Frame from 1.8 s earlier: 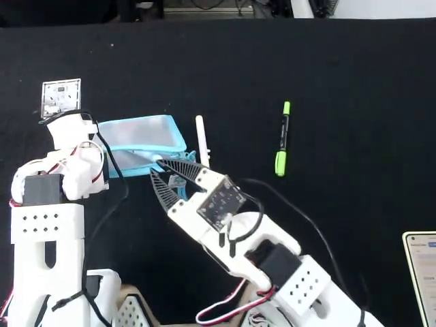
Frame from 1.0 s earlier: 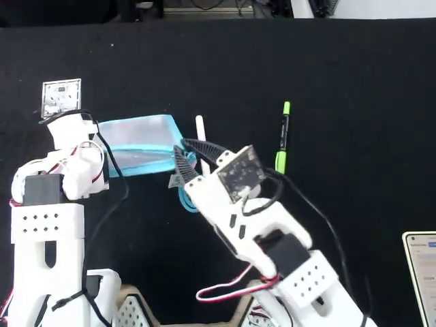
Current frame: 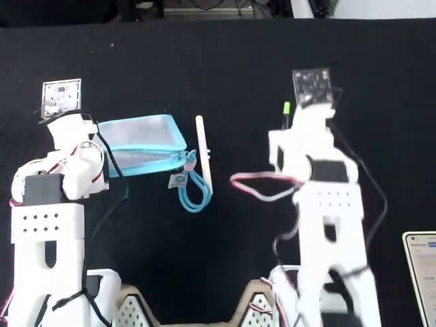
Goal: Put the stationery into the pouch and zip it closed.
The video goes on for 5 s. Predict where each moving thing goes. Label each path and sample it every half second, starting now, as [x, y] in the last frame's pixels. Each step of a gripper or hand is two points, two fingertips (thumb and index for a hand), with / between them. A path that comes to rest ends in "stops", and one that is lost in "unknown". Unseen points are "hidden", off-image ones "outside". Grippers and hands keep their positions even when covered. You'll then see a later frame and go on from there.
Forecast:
green and black highlighter: [283, 139] [283, 139] [283, 139] [283, 139] [283, 140] [282, 146] [280, 157] [278, 166] hidden hidden hidden
right gripper: [286, 129]/[296, 128] [284, 116]/[299, 116] [284, 112]/[300, 112] [284, 113]/[300, 115] [283, 116]/[294, 117] [281, 121]/[289, 121] [275, 133]/[283, 131] [270, 144]/[278, 142] [268, 155]/[276, 151] [259, 162]/[267, 158] [255, 167]/[262, 162]
human hand: outside [317, 326]/[310, 321] [319, 326]/[309, 314] [322, 326]/[307, 304] [322, 326]/[305, 307] outside outside outside outside outside outside

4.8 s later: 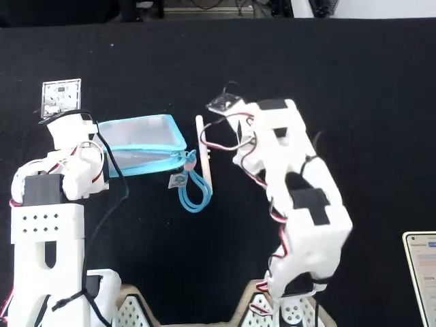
green and black highlighter: hidden hidden [277, 183] [237, 156] [177, 164] [162, 158] [166, 152] [168, 148] [161, 145] [149, 148] [138, 166]
right gripper: [254, 167]/[261, 162] [258, 167]/[264, 162] [254, 161]/[262, 156] [218, 143]/[230, 134] [172, 154]/[183, 141] [157, 149]/[167, 137] [163, 144]/[175, 133] [165, 139]/[178, 129] [156, 136]/[168, 126] [147, 143]/[159, 133] [146, 183]/[165, 171]

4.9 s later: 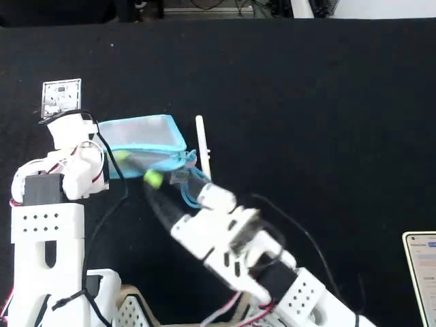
green and black highlighter: [138, 168] [137, 157] [135, 147] stops
right gripper: [144, 183]/[163, 171] [152, 187]/[169, 173] [159, 192]/[174, 174] [159, 193]/[174, 174] [157, 193]/[172, 174] [155, 193]/[171, 174] [147, 188]/[168, 171] [157, 179]/[177, 166] [179, 168]/[194, 158] [202, 157]/[211, 150] [215, 150]/[225, 144]

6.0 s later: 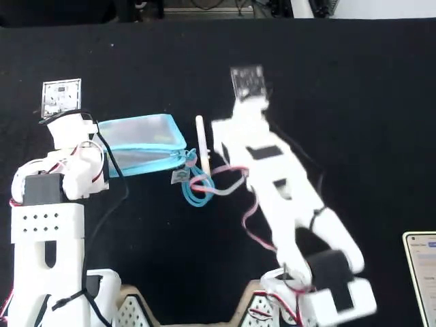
blue mesh zipper pouch: [138, 145] [122, 143] [105, 140] [95, 139] stops
green and black highlighter: [135, 144] [118, 140] [102, 137] [92, 135] stops
white pen: [204, 155] [204, 156] [204, 156] [209, 161] [221, 173] [233, 185] [233, 185] [235, 185] [263, 193] [278, 197] [276, 195]
left gripper: [93, 149]/[97, 149] [78, 150]/[82, 149] [63, 150]/[67, 149] [54, 151]/[59, 149] stops
right gripper: [228, 140]/[249, 137] [217, 137]/[233, 135] [206, 135]/[217, 133] [202, 137]/[211, 135] [210, 146]/[219, 143] [217, 155]/[228, 151] [227, 158]/[238, 153] [228, 159]/[237, 155] [247, 170]/[255, 165] [259, 176]/[267, 171] [256, 174]/[263, 169]

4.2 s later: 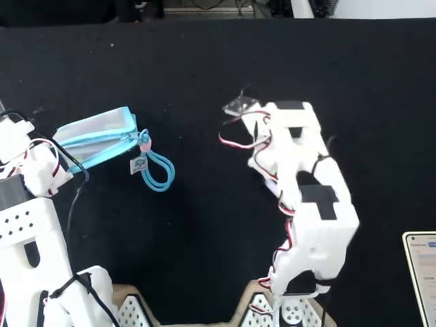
blue mesh zipper pouch: [95, 139] [95, 139] [95, 139] [99, 138] [106, 137] [113, 136] [122, 136] [132, 136] [134, 137] stops
green and black highlighter: [92, 135] [92, 135] [92, 135] [95, 134] [101, 134] [107, 133] [116, 133] [124, 133] stops
white pen: [280, 199] [277, 196] [275, 195] [263, 191] [242, 184] [221, 176] [204, 164] [187, 152] [169, 151] [149, 152] [130, 153]
left gripper: [54, 151]/[59, 149] [54, 151]/[59, 149] [54, 151]/[59, 149] [59, 150]/[63, 149] [67, 149]/[71, 148] [75, 148]/[79, 146] [85, 148]/[89, 148] [94, 149]/[98, 149] stops
right gripper: [261, 177]/[269, 172] [258, 175]/[265, 170] [255, 174]/[263, 169] [247, 170]/[257, 164] [235, 165]/[248, 157] [222, 159]/[240, 150] [210, 154]/[225, 144] [199, 148]/[211, 137] [181, 156]/[191, 146] [162, 167]/[169, 159] [144, 179]/[148, 171]

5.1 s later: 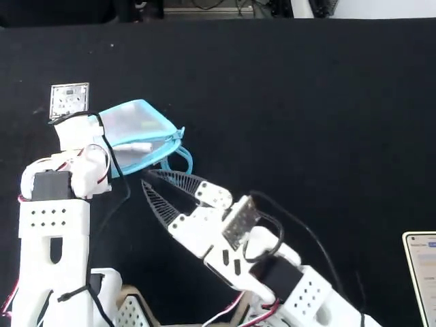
blue mesh zipper pouch: [135, 138] [130, 138] [108, 140] [99, 139] [97, 139] [97, 139] [98, 140] [98, 141] [101, 144] [102, 144] [106, 144]
green and black highlighter: [126, 134] [121, 134] [101, 136] [93, 135] [91, 135] [91, 135] [92, 135] [92, 137] [95, 139] [95, 140] [100, 140]
white pen: [123, 147] [122, 142] [102, 145] [93, 144] [91, 144] [91, 144] [92, 145] [93, 146] [95, 149] [96, 150] [101, 150]
left gripper: [96, 149]/[100, 149] [90, 149]/[94, 149] [66, 149]/[70, 147] [56, 150]/[60, 149] [54, 151]/[59, 149] [54, 151]/[59, 149] [56, 150]/[60, 149] [56, 150]/[60, 149] [59, 150]/[63, 149] [60, 150]/[64, 149] [64, 150]/[68, 149]
right gripper: [141, 179]/[146, 170] [179, 155]/[197, 138] [168, 153]/[188, 135] [146, 163]/[173, 135] [131, 158]/[163, 123] [128, 157]/[152, 125] [137, 149]/[145, 137] [143, 149]/[147, 140] [142, 157]/[147, 149] [142, 159]/[148, 152] [146, 162]/[151, 154]

